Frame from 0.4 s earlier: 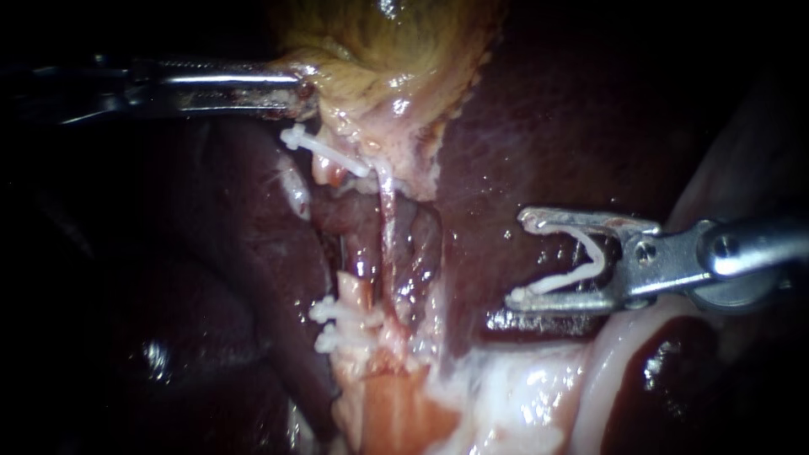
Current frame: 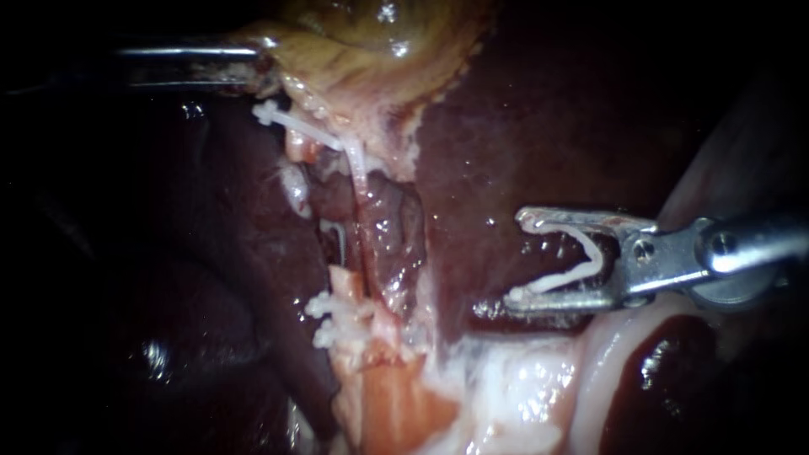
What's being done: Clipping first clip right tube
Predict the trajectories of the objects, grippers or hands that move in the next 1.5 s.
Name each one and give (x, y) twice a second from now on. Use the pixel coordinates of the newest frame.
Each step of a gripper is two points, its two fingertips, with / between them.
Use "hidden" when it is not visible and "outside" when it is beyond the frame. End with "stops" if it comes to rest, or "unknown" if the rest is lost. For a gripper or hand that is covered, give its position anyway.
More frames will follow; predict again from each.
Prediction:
white surgical clip: (562, 259) (504, 277) (404, 289) (364, 321)
yellow-green gallbladder: (369, 58) (332, 51) stops
left gripper: (279, 53)/(278, 86) (229, 45)/(227, 77) stops
right gripper: (518, 217)/(504, 301) (456, 241)/(445, 327) (352, 259)/(349, 337) (307, 293)/(315, 373)

